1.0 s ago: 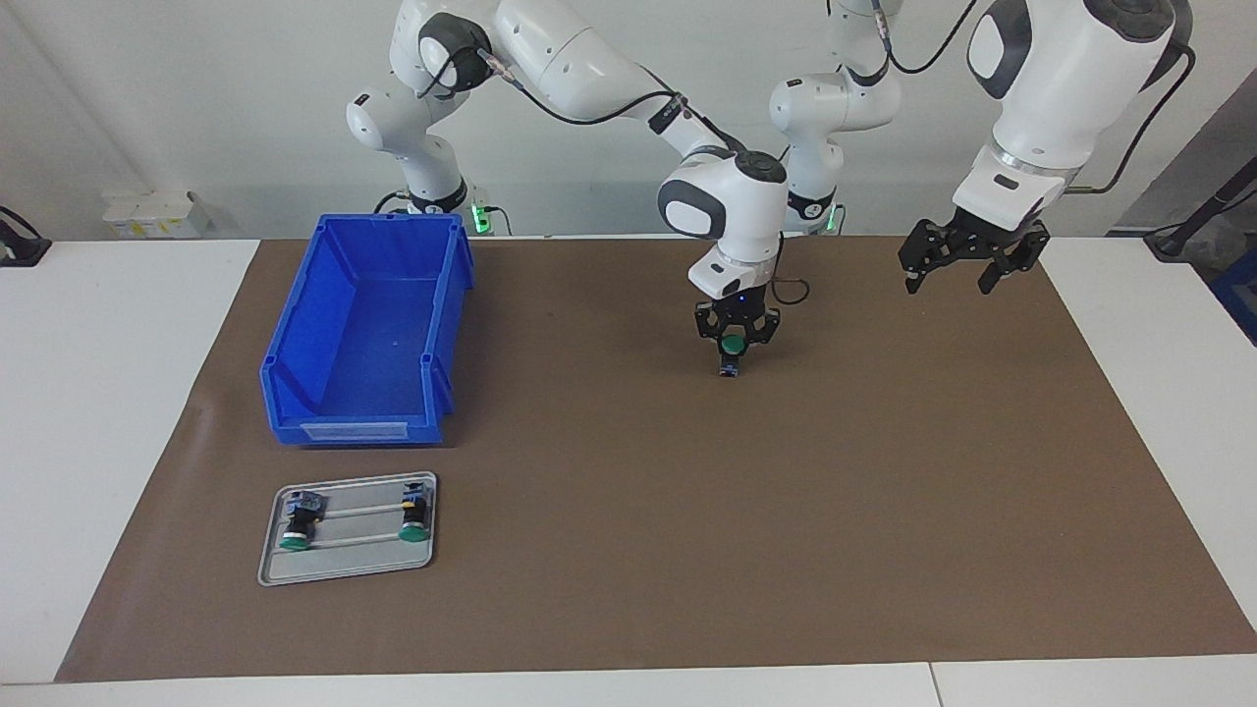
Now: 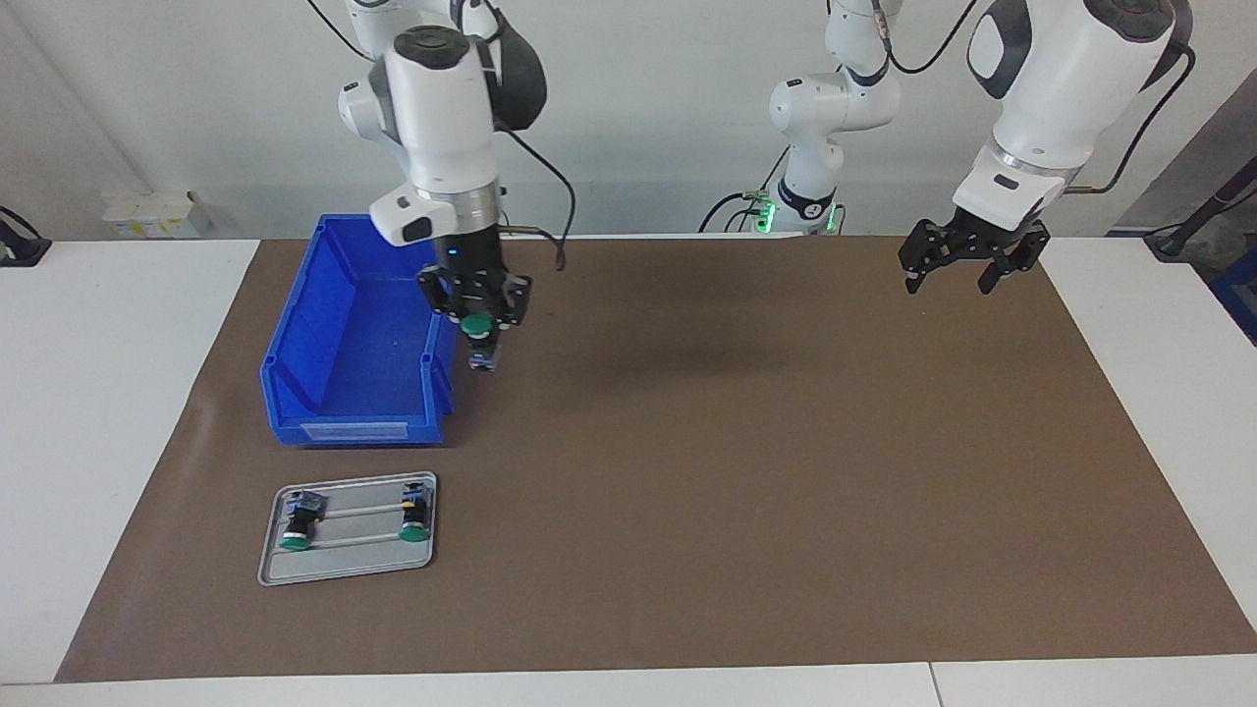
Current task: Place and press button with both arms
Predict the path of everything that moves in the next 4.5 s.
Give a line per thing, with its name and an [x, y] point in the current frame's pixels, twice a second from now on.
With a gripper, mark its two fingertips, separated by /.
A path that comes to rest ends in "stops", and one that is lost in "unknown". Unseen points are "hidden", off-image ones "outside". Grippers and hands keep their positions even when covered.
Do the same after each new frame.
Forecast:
green push button: [479, 342] [369, 346] [353, 358] [356, 375] [365, 383] stops
robot's right gripper: [476, 338]/[499, 341] [355, 342]/[377, 342] [342, 363]/[362, 364] [355, 373]/[374, 374] [352, 380]/[380, 381] [312, 361]/[369, 362] [268, 295]/[334, 299] [341, 270]/[409, 278] [269, 215]/[344, 225] [260, 248]/[336, 252]

